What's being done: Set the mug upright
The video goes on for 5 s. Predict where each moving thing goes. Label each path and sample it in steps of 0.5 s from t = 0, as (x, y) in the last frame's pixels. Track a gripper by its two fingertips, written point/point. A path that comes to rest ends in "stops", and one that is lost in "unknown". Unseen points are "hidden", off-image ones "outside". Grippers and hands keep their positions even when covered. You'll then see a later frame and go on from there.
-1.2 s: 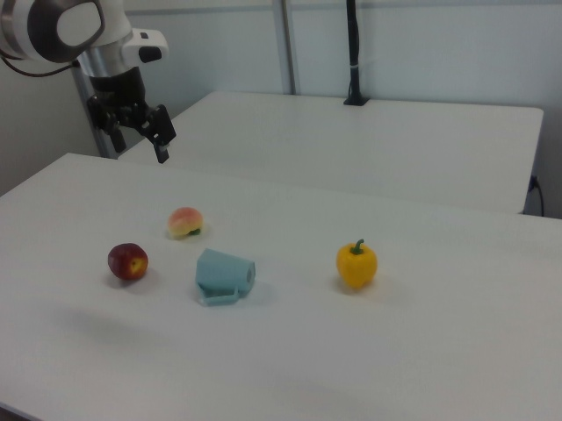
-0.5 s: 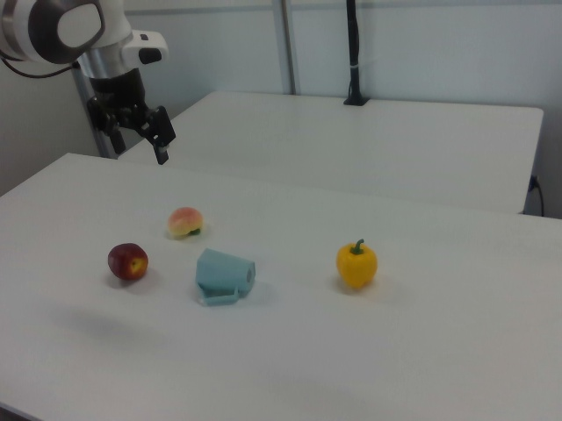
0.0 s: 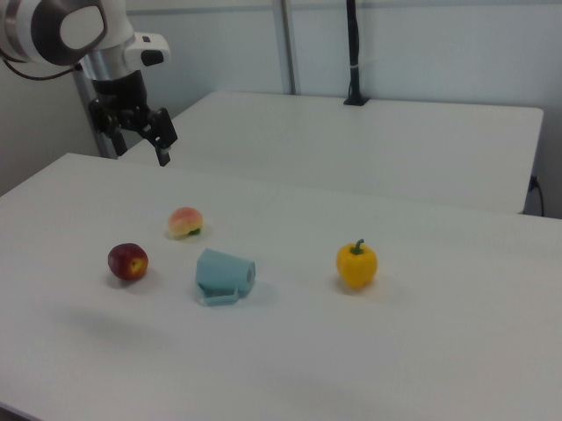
light blue mug: (225, 275) (225, 275) (225, 275) (225, 275) (225, 275) (226, 276) (232, 277) (238, 279) (227, 278) (222, 272) (235, 266)
gripper: (165, 164)/(126, 154) (187, 172)/(149, 166) (195, 199)/(159, 202) (204, 229)/(174, 238) (216, 246)/(188, 260) (230, 256)/(204, 273) (249, 262)/(223, 280) (251, 271)/(238, 279) (243, 269)/(240, 271) (235, 266)/(231, 266) (261, 277)/(257, 276)

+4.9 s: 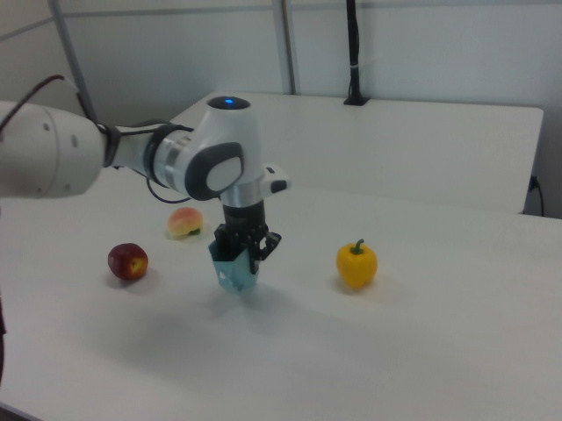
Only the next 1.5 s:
gripper: (255, 271)/(251, 270) (262, 277)/(258, 276) (268, 266)/(236, 259) (223, 201)/(184, 192)

